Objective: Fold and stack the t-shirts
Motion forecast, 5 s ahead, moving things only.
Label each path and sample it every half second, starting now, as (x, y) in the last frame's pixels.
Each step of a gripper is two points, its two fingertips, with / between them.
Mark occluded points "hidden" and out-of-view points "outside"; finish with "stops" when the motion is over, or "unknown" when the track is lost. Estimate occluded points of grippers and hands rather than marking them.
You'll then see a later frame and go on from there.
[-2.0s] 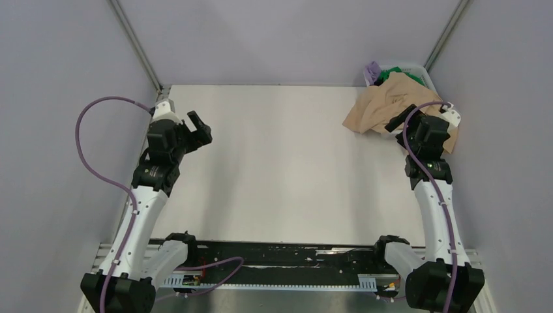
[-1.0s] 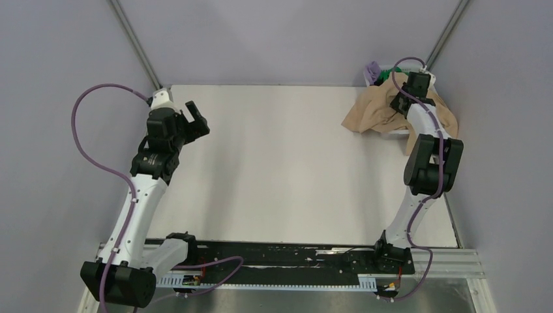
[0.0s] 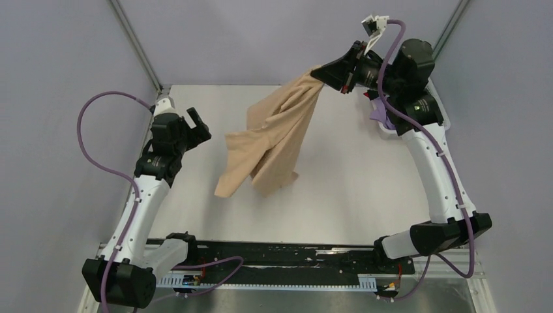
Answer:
tan t-shirt: (272, 138) (293, 175) (297, 176) (297, 176) (297, 176) (297, 176) (288, 166) (273, 147) (265, 125) (280, 127) (293, 53)
robot's left gripper: (183, 138)/(206, 127) (190, 143)/(212, 133) (205, 148)/(226, 141) (208, 166)/(229, 158) (225, 182)/(241, 174) (237, 178)/(240, 176) (233, 166)/(233, 166) (207, 106)/(207, 106) (155, 72)/(155, 72) (189, 59)/(189, 59) (194, 0)/(194, 0)
robot's right gripper: (314, 71)/(314, 71) (337, 128)/(358, 133) (336, 128)/(358, 134) (321, 146)/(343, 149) (298, 218)/(316, 211) (299, 225)/(316, 219) (316, 196)/(317, 196) (348, 112)/(349, 112) (377, 77)/(378, 77) (365, 59)/(366, 59) outside

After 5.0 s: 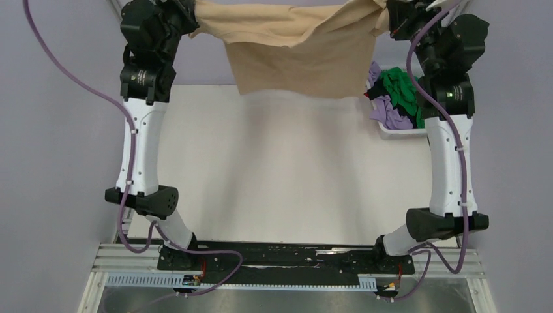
tan t-shirt: (294, 45) (285, 118) (283, 165) (283, 166) (283, 154) (282, 150) stops
robot's left gripper: outside (208, 131)/(208, 131) (193, 179)/(214, 166) (226, 182)/(245, 173) (229, 164)/(243, 149) (236, 119)/(250, 106) (239, 114)/(253, 103) (239, 147)/(259, 140) (240, 167)/(260, 159) (226, 165)/(247, 157) (204, 205)/(226, 194)
robot's right gripper: (393, 1)/(394, 1) (353, 142)/(354, 142) (343, 180)/(363, 195) (321, 165)/(342, 174) (308, 150)/(328, 156) (285, 187)/(305, 186) (284, 180)/(306, 178) (325, 136)/(346, 145) (325, 153)/(345, 164) (331, 161)/(352, 174) (350, 156)/(371, 171)

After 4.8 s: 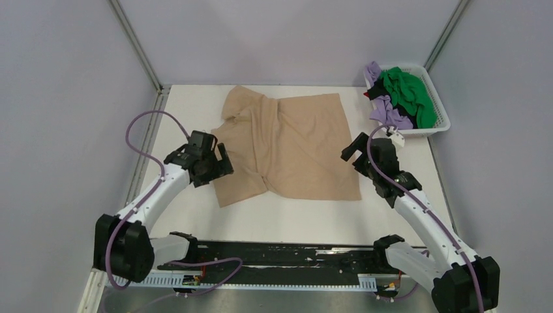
tan t-shirt: (283, 146) (283, 146) (283, 146) (283, 146) (283, 146) (283, 146) (282, 147) (281, 131) (257, 156) (256, 179) (275, 188)
robot's left gripper: (209, 181)/(231, 172) (210, 208)/(228, 200) (221, 201)/(229, 198) (230, 198)/(230, 198) (221, 196)/(221, 196) (219, 197)/(219, 197) (218, 193)/(218, 193) (199, 124)/(199, 124) (111, 70)/(111, 70) (91, 63)/(91, 63) (207, 75)/(207, 75)
robot's right gripper: (344, 151)/(365, 165) (350, 158)/(372, 173) (351, 163)/(373, 177) (354, 164)/(375, 179) (351, 185)/(371, 198) (350, 192)/(361, 199) (352, 190)/(353, 190) (370, 127)/(370, 128) (427, 104)/(427, 104) (440, 111)/(440, 111) (387, 116)/(388, 116)

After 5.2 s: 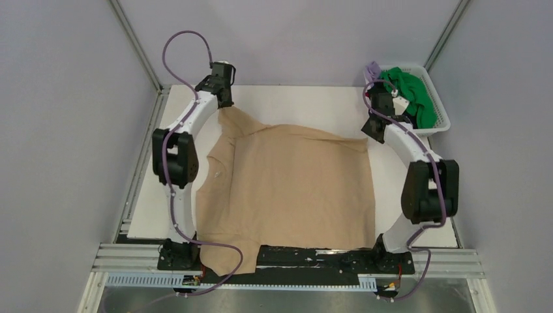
tan t-shirt: (282, 190) (282, 190) (282, 190) (282, 189) (282, 183) (283, 181) stops
robot's left gripper: (218, 103)/(225, 102) (226, 116)/(246, 110) (242, 131)/(258, 120) (247, 129)/(261, 118) (259, 119)/(269, 106) (268, 112)/(278, 100) (264, 118)/(275, 108) (268, 112)/(268, 112) (282, 100)/(293, 94) (275, 94)/(293, 91) (245, 138)/(264, 133)
robot's right gripper: (370, 131)/(378, 136) (348, 116)/(368, 128) (337, 135)/(355, 147) (336, 137)/(355, 149) (336, 140)/(354, 152) (335, 140)/(354, 152) (336, 140)/(354, 152) (337, 141)/(355, 152) (337, 141)/(356, 152) (338, 137)/(357, 148) (340, 150)/(360, 161)

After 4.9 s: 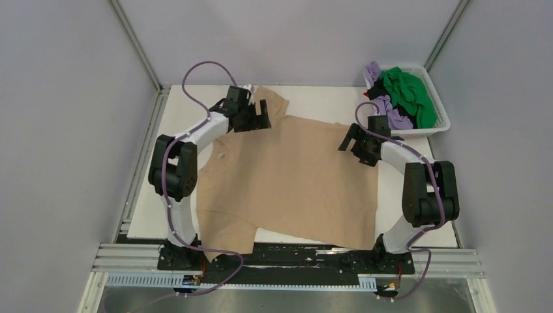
tan t-shirt: (283, 178) (281, 172) (279, 154) stops
robot's left gripper: (250, 128)/(270, 125) (233, 133)/(250, 123) (229, 119)/(243, 108) (220, 128)/(238, 118) (216, 195)/(241, 191) (219, 233)/(235, 229) (227, 226)/(232, 225) (229, 227)/(229, 227) (229, 236)/(229, 236) (228, 243)/(228, 243) (240, 224)/(240, 224)
robot's right gripper: (340, 148)/(360, 160) (337, 140)/(357, 151) (332, 116)/(350, 125) (340, 122)/(361, 132) (348, 146)/(368, 159) (347, 150)/(367, 163) (348, 159)/(369, 173) (353, 190)/(371, 206) (359, 201)/(370, 212) (368, 204)/(369, 204) (367, 201)/(368, 201)

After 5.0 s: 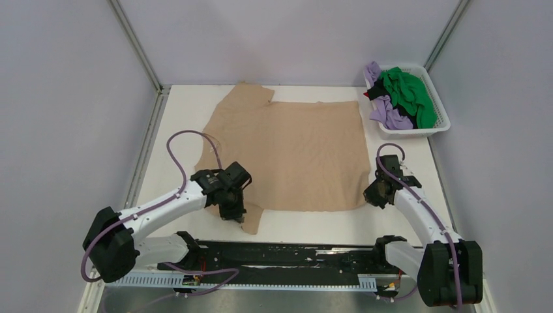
tan t-shirt: (280, 156) (282, 148) (282, 142) (282, 139) (282, 138) (282, 138) (282, 138) (282, 138) (282, 138) (282, 154) (282, 178)
robot's left gripper: (242, 220)/(242, 220) (246, 178)/(246, 178) (241, 152)/(241, 152) (244, 139)/(244, 139) (236, 131)/(256, 125) (239, 152)/(258, 144) (255, 140)/(272, 130) (259, 120)/(275, 111) (243, 146)/(262, 138) (241, 170)/(260, 162) (237, 202)/(258, 194)
robot's right gripper: (367, 199)/(368, 200) (365, 182)/(366, 182) (368, 167)/(369, 167) (369, 158)/(369, 159) (358, 140)/(378, 155) (343, 156)/(363, 169) (347, 151)/(366, 164) (346, 148)/(365, 160) (320, 154)/(341, 160) (324, 170)/(346, 178) (323, 195)/(344, 206)

